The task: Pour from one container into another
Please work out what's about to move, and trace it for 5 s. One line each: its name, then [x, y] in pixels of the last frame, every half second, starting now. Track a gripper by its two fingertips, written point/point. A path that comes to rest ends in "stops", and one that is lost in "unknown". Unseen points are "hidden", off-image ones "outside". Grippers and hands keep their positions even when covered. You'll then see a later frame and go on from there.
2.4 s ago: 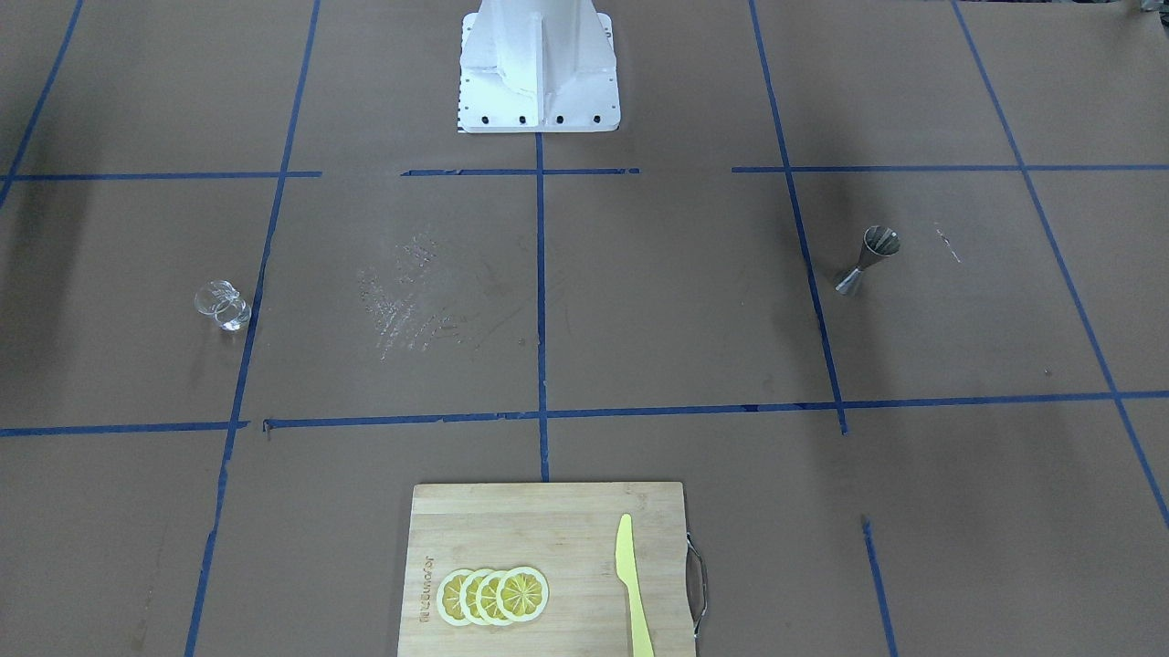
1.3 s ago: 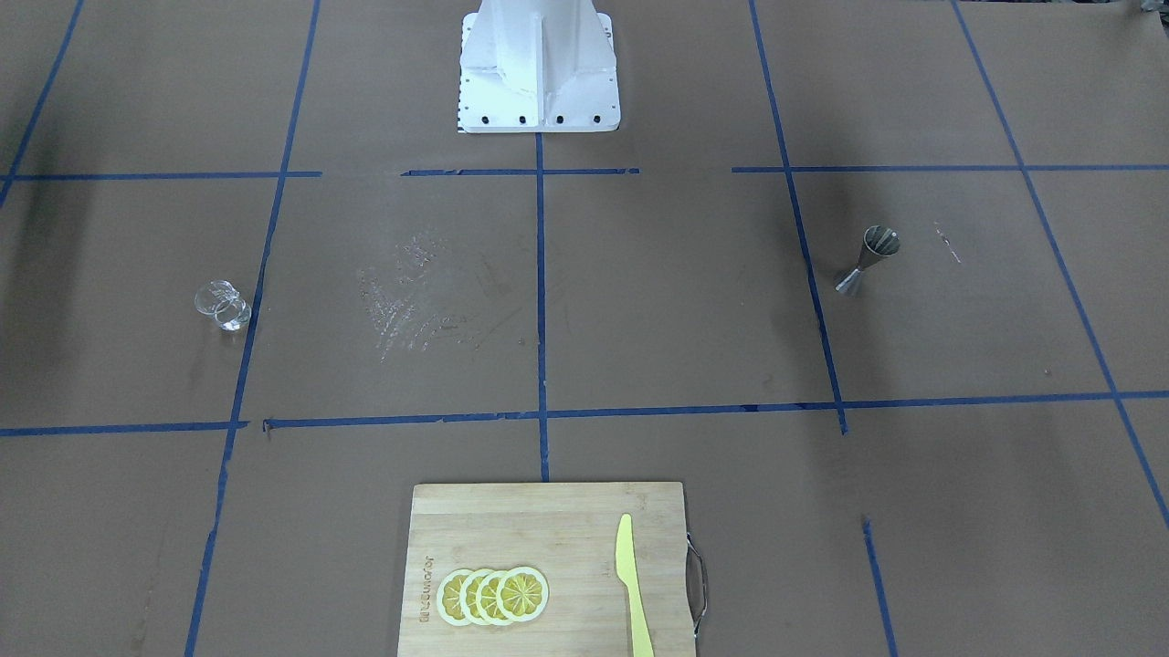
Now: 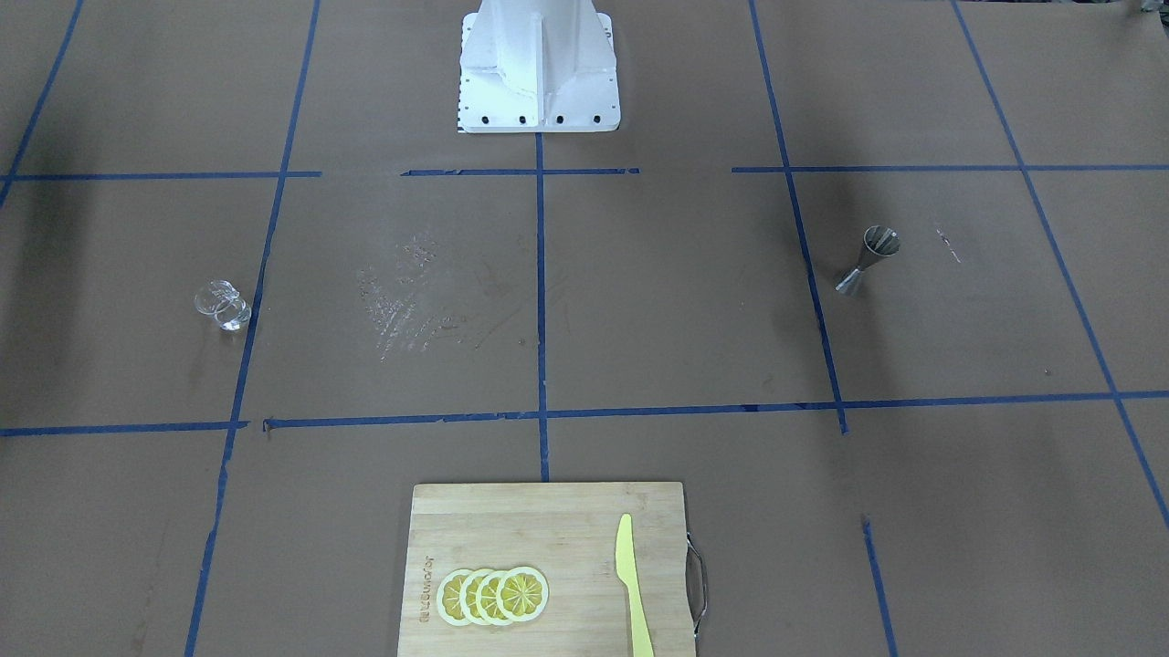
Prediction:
robot's left gripper: outside outside outside outside [1118, 265]/[1047, 228] [1052, 222]/[991, 183] [1005, 236]/[944, 203] [1005, 236]/[938, 216] [1003, 233]/[936, 218] [960, 235]/[896, 219] [930, 242]/[867, 227]

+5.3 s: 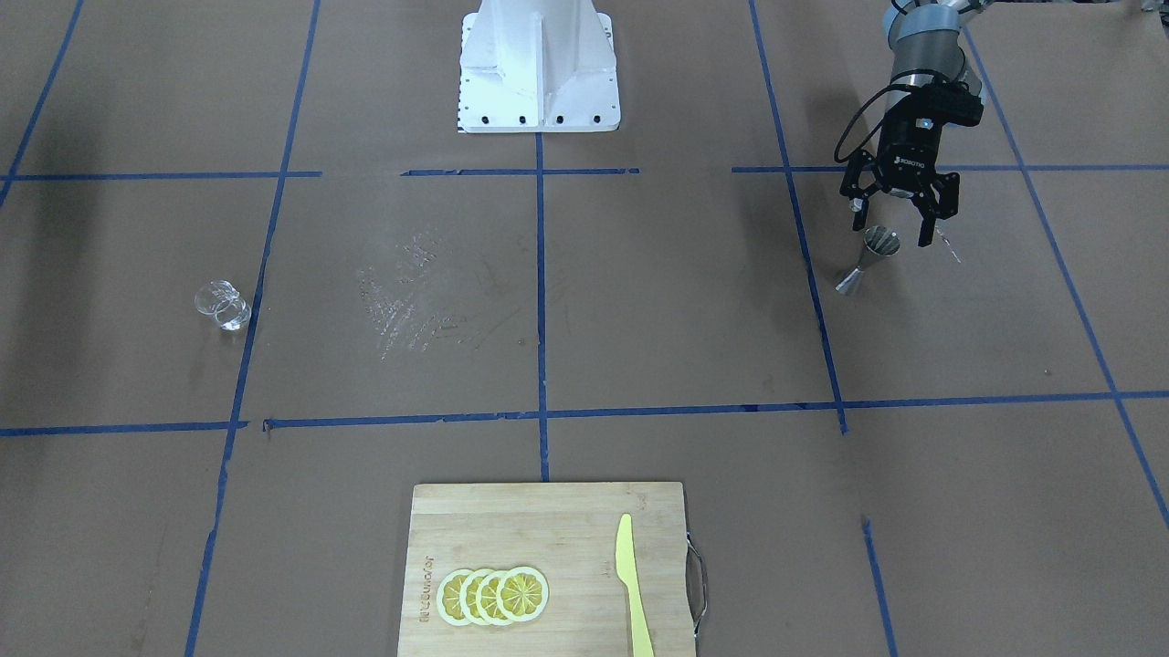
robot's left gripper: [922, 246]/[861, 232] [913, 251]/[852, 237] [897, 260]/[838, 246] [891, 263]/[833, 249] [881, 266]/[826, 251] [884, 270]/[829, 255] [895, 276]/[840, 262] [885, 280]/[846, 270] [884, 280]/[845, 270] [880, 280]/[842, 270] [869, 279]/[853, 275]

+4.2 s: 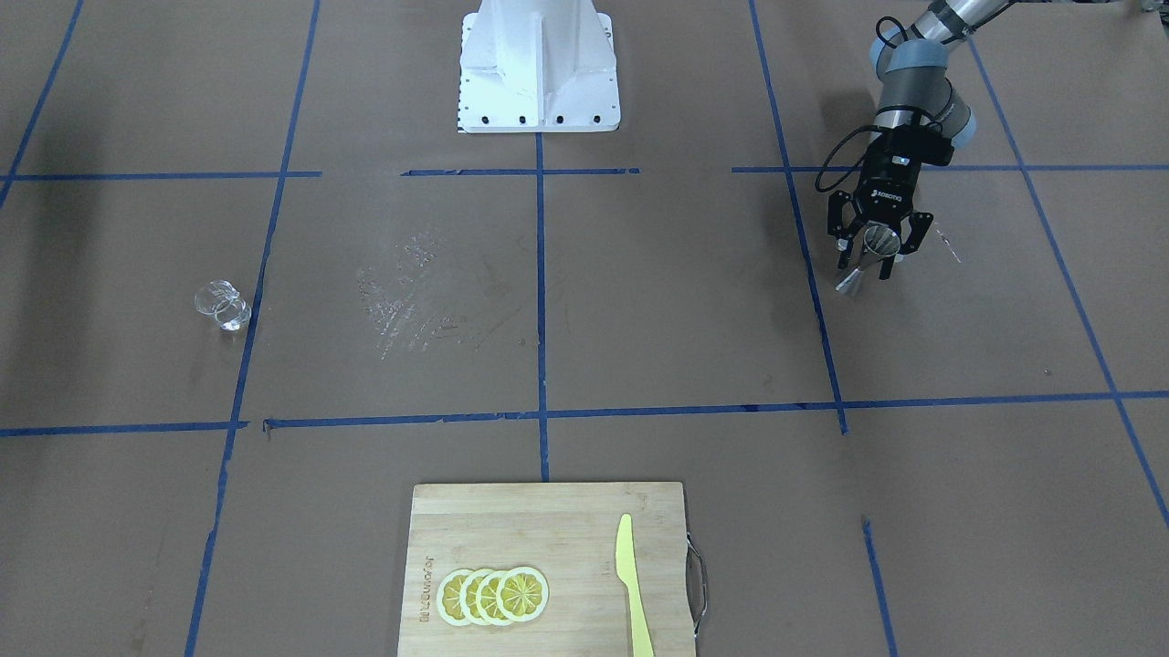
steel jigger: [870, 257] [871, 257] [869, 255] [863, 247] [856, 238] [831, 235] [735, 252] [652, 267] [607, 274] [562, 282] [536, 285]
robot's left gripper: [882, 280]/[843, 270] [879, 280]/[843, 270] [866, 276]/[852, 272] [860, 265]/[846, 260] [850, 252]/[837, 246] [837, 256]/[825, 247] [741, 281]/[731, 271] [630, 294]/[624, 281] [553, 307]/[549, 293] [534, 312]/[530, 298] [531, 309]/[528, 295]

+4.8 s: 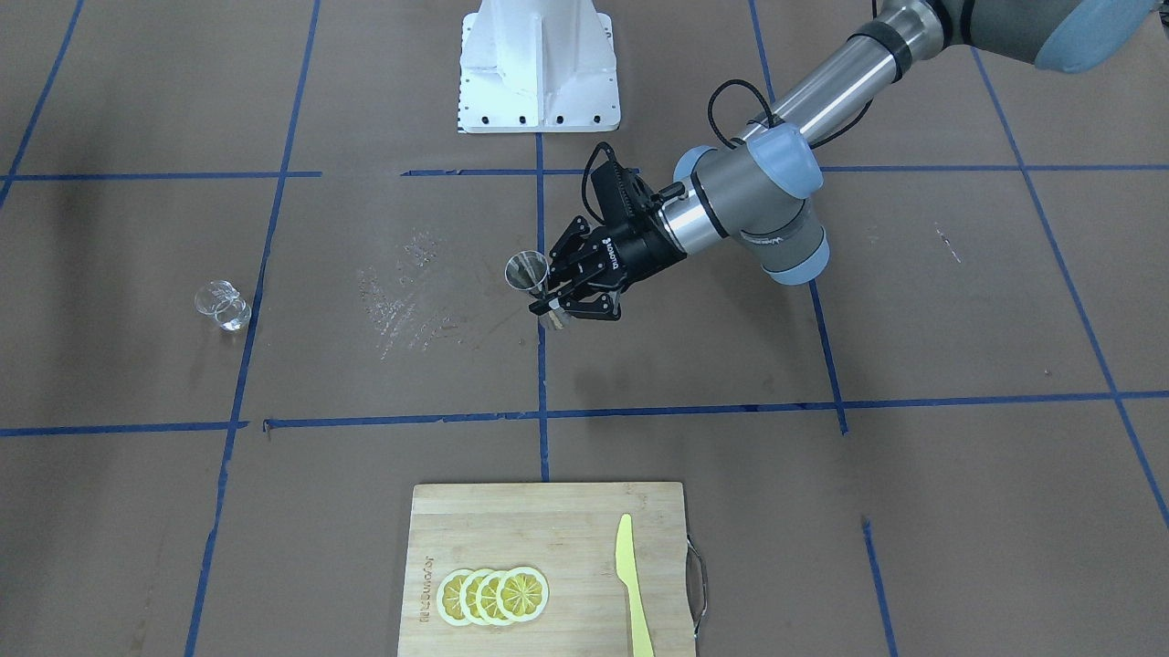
robot's right gripper: outside [41, 239]/outside [132, 234]/[59, 234] [201, 246]/[130, 241] [216, 261]/[146, 253] [217, 273]/[149, 264] [227, 288]/[161, 278] [230, 291]/[164, 281] [234, 294]/[168, 285] [247, 308]/[182, 297] [242, 314]/[179, 303]

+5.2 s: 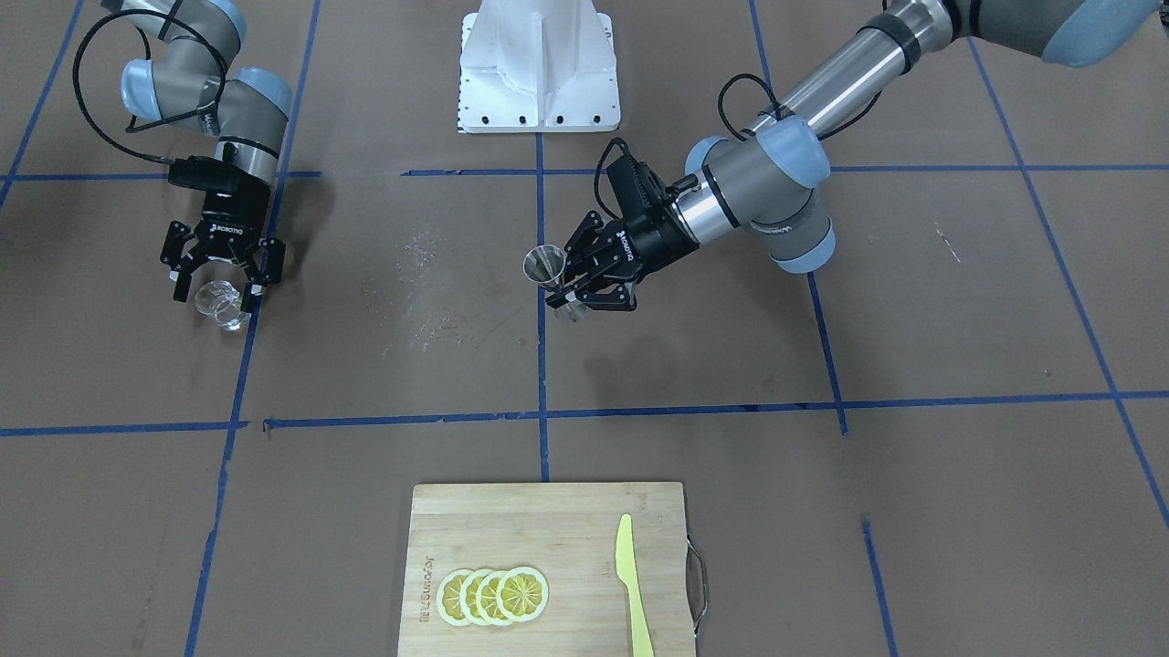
small clear glass cup: [223, 305] [219, 306] [218, 304] [226, 296] [238, 288] [309, 278] [379, 268] [412, 266] [435, 266] [451, 263] [467, 259]
robot's right gripper: [241, 315]/[178, 304] [233, 319]/[189, 311] [229, 320]/[193, 313] [227, 319]/[191, 312] [254, 301]/[214, 298] [312, 293]/[271, 293] [400, 278]/[356, 281] [442, 278]/[395, 279] [457, 281]/[411, 279] [471, 283]/[429, 277] [483, 274]/[443, 267]

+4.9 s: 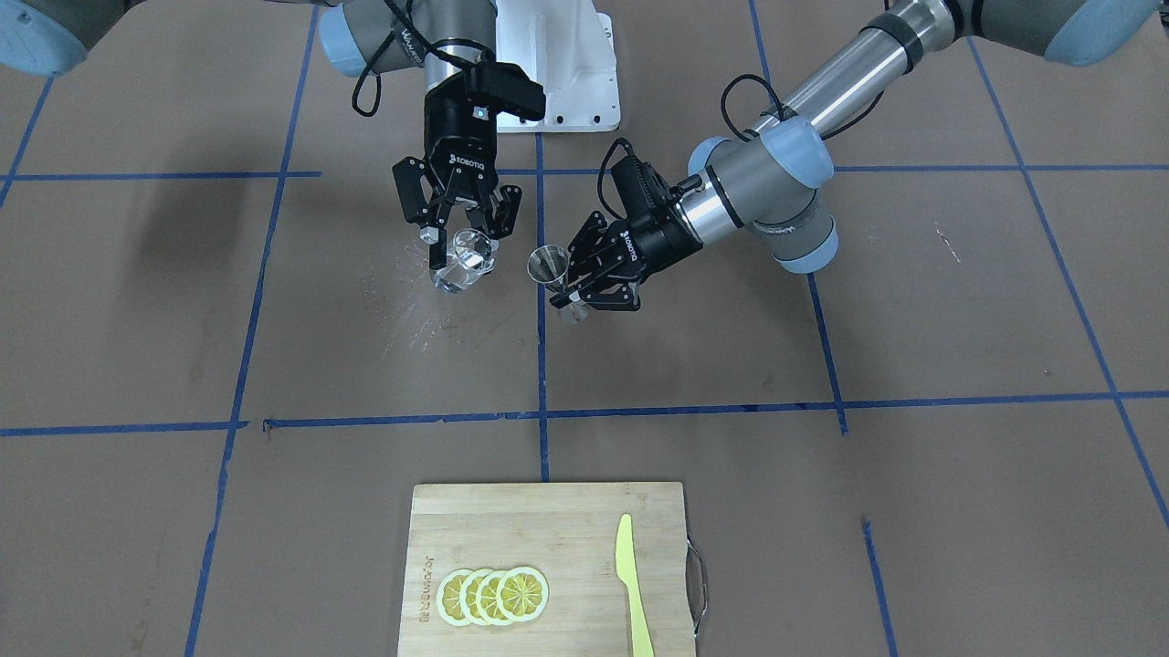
small clear glass cup: [464, 261] [485, 250] [491, 246] [494, 243] [497, 241] [499, 242] [500, 243] [505, 244] stops
robot's right gripper: [480, 276]/[439, 269] [500, 265]/[460, 257] [502, 264]/[464, 255] [508, 258]/[474, 247] [509, 256]/[477, 243] [510, 257]/[480, 244] [509, 260]/[481, 247] [509, 260]/[483, 247] [517, 262]/[494, 248] stops

